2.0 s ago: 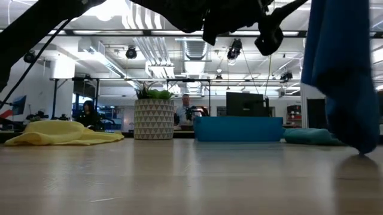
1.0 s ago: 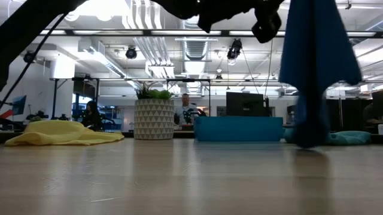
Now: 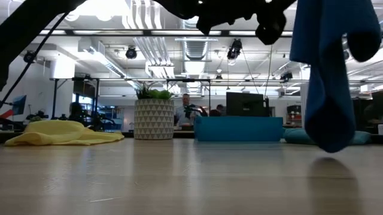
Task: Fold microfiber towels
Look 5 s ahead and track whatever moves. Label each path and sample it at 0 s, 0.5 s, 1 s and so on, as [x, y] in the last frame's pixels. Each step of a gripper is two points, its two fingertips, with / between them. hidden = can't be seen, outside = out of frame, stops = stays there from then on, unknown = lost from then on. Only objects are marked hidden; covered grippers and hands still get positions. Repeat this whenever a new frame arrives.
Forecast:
blue microfiber towel: [332, 54] [342, 55] [340, 49] [346, 45] [346, 55] [341, 48] [339, 43] [345, 43] [365, 35] [344, 37] [338, 30]
robot's left gripper: outside [319, 27]/[321, 6] [313, 52]/[321, 40] [339, 11]/outside [331, 22]/[331, 20] [286, 12]/[286, 12] outside outside outside outside [297, 14]/[299, 1]

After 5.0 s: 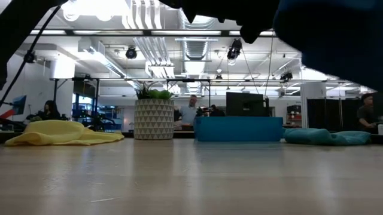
blue microfiber towel: [338, 30] [306, 49] [277, 47] [236, 26] [234, 9] [243, 2] [230, 5] hidden hidden [250, 1] hidden
robot's left gripper: [297, 14]/[299, 1] [282, 40]/[283, 11] [225, 49]/[220, 22] [228, 15]/[233, 21] [184, 7]/[195, 11] outside outside outside outside outside outside

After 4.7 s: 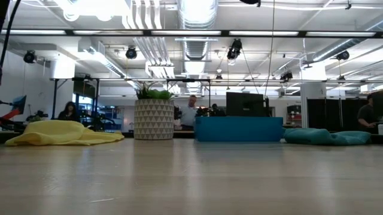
blue microfiber towel: [250, 1] hidden [248, 2] [236, 10] [225, 18] [221, 63] [223, 110] [240, 146] [240, 148] [236, 148] [236, 149]
robot's left gripper: outside outside outside outside outside outside [151, 59]/[151, 59] [171, 124]/[171, 124] [171, 128]/[172, 128] [163, 127]/[170, 125] [167, 120]/[169, 114]
robot's right gripper: outside outside outside outside outside outside [311, 55]/[311, 55] [273, 125]/[273, 125] [260, 130]/[265, 134] [248, 94]/[259, 107] [269, 75]/[273, 92]

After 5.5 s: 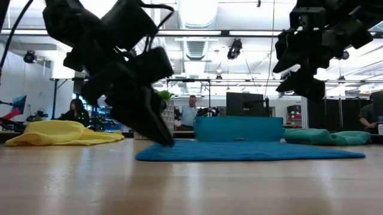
blue microfiber towel: [236, 150] [226, 150] [215, 150] [211, 150] [211, 151] [211, 151] [212, 137] [215, 123] [215, 126] [215, 133] [214, 140]
robot's left gripper: [169, 145]/[163, 145] [132, 135]/[122, 136] [106, 103]/[89, 102] [98, 111]/[82, 111] [106, 150]/[88, 153] [97, 169]/[82, 174] [89, 122]/[89, 122] [77, 101]/[77, 101] [123, 103]/[123, 103] [140, 107]/[140, 107] [148, 125]/[148, 125]
robot's right gripper: [275, 72]/[277, 89] [291, 57]/[291, 78] [322, 87]/[302, 100] [335, 179]/[310, 170] [314, 170]/[303, 166] [307, 163]/[303, 162] [313, 127]/[313, 127] [322, 76]/[322, 76] [302, 101]/[302, 101] [280, 113]/[280, 113] [279, 125]/[279, 125]

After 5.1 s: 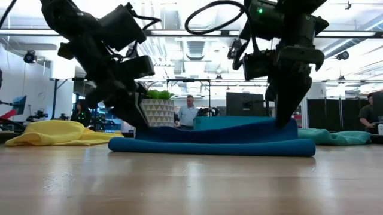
blue microfiber towel: [214, 141] [209, 145] [208, 146] [208, 146] [208, 146] [208, 146] [218, 149] stops
robot's left gripper: [148, 129]/[148, 129] [152, 123]/[151, 125] [153, 110]/[152, 109] [135, 129]/[134, 128] [126, 141]/[126, 141] [144, 126]/[144, 126] [141, 146]/[141, 146] [164, 93]/[164, 93] [142, 101]/[142, 101] [114, 137]/[114, 137] [111, 149]/[113, 147]
robot's right gripper: [279, 127]/[279, 127] [273, 128]/[273, 129] [266, 112]/[267, 115] [265, 116]/[266, 120] [268, 97]/[268, 102] [267, 53]/[266, 59] [278, 36]/[275, 44] [278, 41]/[275, 48] [296, 54]/[292, 63] [269, 47]/[268, 56] [258, 41]/[258, 50]

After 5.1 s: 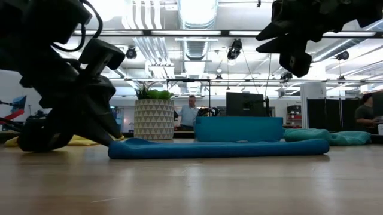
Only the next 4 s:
blue microfiber towel: [218, 149] [218, 149] [218, 149] [217, 148] [215, 146] [208, 139] [201, 134] [199, 134] [190, 135]
robot's left gripper: [108, 152]/[113, 147] [99, 170]/[117, 155] [105, 183]/[124, 170] [115, 183]/[116, 182] [137, 136]/[138, 135] [144, 99]/[144, 99] [149, 87]/[149, 87] [149, 84]/[149, 84] [148, 84]/[148, 84]
robot's right gripper: [257, 41]/[257, 49] [255, 37]/[255, 46] [250, 23]/[250, 33] [248, 14]/[247, 23] [249, 18]/[249, 27] [246, 32]/[246, 41] [213, 58]/[215, 66] [177, 126]/[181, 130] [176, 116]/[180, 119]

